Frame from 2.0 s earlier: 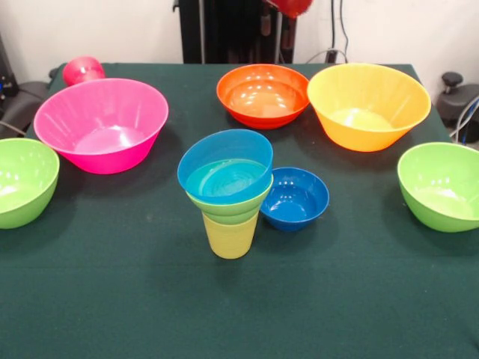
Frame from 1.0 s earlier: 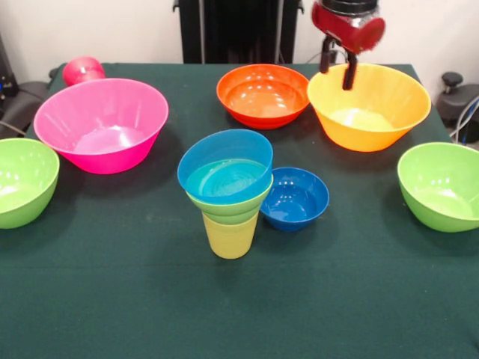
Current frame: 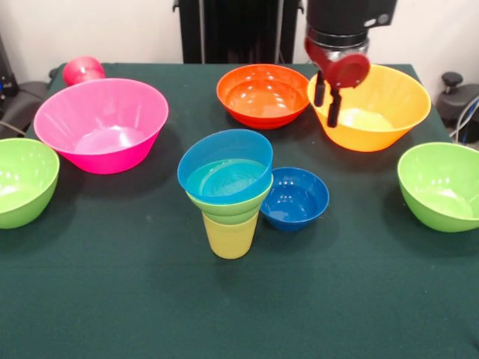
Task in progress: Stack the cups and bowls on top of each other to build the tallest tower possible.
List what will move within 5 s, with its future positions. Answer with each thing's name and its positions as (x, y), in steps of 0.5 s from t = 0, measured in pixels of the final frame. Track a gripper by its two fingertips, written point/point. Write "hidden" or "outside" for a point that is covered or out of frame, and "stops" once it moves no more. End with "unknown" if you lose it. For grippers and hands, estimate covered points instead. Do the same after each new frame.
robot gripper: (332, 126)/(318, 105) (317, 129)/(307, 108) (328, 139)/(319, 118) (338, 149)/(331, 126) (355, 154)/(348, 130) (421, 162)/(408, 135) outside outside outside (477, 137)/(459, 117) (457, 141)/(443, 121)

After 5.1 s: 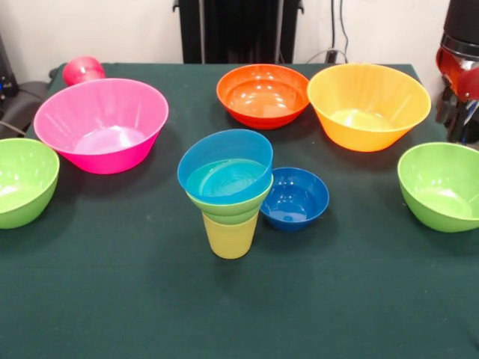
large green bowl: (448, 187) (448, 187) (448, 187) (448, 187) (448, 187) (448, 187) (448, 187) (445, 184) (441, 179) (441, 183) (442, 185)
robot gripper: (453, 141)/(439, 122) (447, 150)/(435, 130) (447, 152)/(434, 132) (442, 155)/(430, 136) (439, 158)/(427, 138) (437, 159)/(425, 139) (435, 161)/(423, 141) (441, 163)/(428, 143) (448, 164)/(434, 145) (445, 167)/(432, 147) (438, 171)/(426, 151)

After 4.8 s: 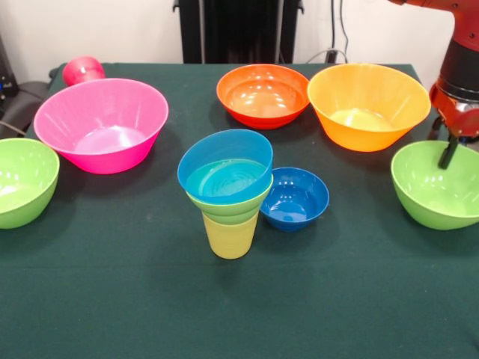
large green bowl: (442, 185) (442, 185) (442, 191) (429, 204) (418, 216) (415, 216) (418, 214) (426, 217) (432, 225) (431, 230) (439, 220)
robot gripper: (442, 168)/(430, 148) (431, 177)/(421, 156) (421, 187)/(412, 165) (406, 192)/(401, 175) (395, 195)/(393, 184) (396, 195)/(394, 184) (399, 193)/(397, 182) (408, 195)/(404, 184) (407, 201)/(404, 190) (396, 203)/(392, 192) (399, 193)/(396, 182)

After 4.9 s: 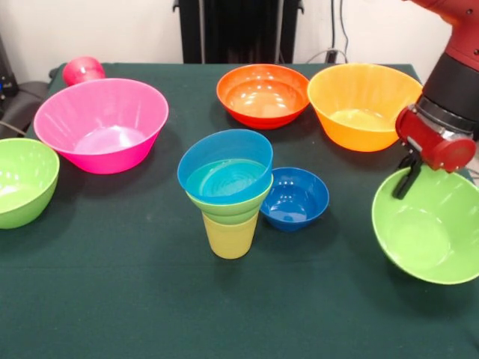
large green bowl: (437, 224) (448, 201) (458, 153) (459, 90) (430, 56) (365, 49) (298, 49) (258, 48) (234, 49) (211, 49) (196, 51)
robot gripper: (397, 197)/(394, 186) (407, 177)/(403, 165) (417, 131)/(414, 121) (420, 71)/(417, 62) (387, 40)/(384, 32) (325, 34)/(324, 26) (266, 35)/(266, 27) (231, 35)/(232, 26) (208, 36)/(209, 28) (186, 37)/(188, 29) (172, 38)/(174, 30)

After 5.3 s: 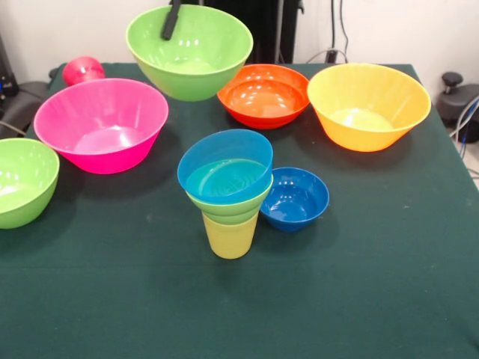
large green bowl: (189, 52) (174, 55) (173, 60) (179, 65) (179, 70) (167, 73) (151, 78) (158, 90) (176, 104) (186, 111) (180, 111)
robot gripper: (165, 39)/(168, 31) (153, 43)/(155, 34) (152, 48)/(154, 40) (156, 54)/(159, 45) (157, 59)/(159, 50) (146, 63)/(148, 54) (132, 66)/(135, 57) (137, 77)/(140, 67) (152, 89)/(154, 79) (160, 95)/(162, 86) (156, 94)/(158, 85)

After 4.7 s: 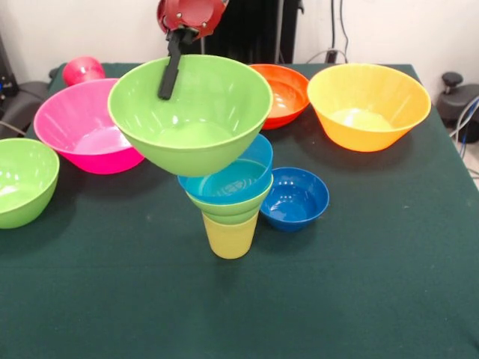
large green bowl: (190, 114) (174, 108) (171, 105) (179, 103) (184, 116) (193, 127) (201, 130) (203, 128) (196, 126) stops
robot gripper: (163, 98)/(165, 88) (150, 92)/(153, 82) (148, 88)/(150, 79) (156, 87)/(158, 77) (162, 99)/(165, 89) (171, 109)/(173, 99) (178, 112)/(181, 102) (181, 111)/(183, 101) (173, 108)/(176, 99) stops

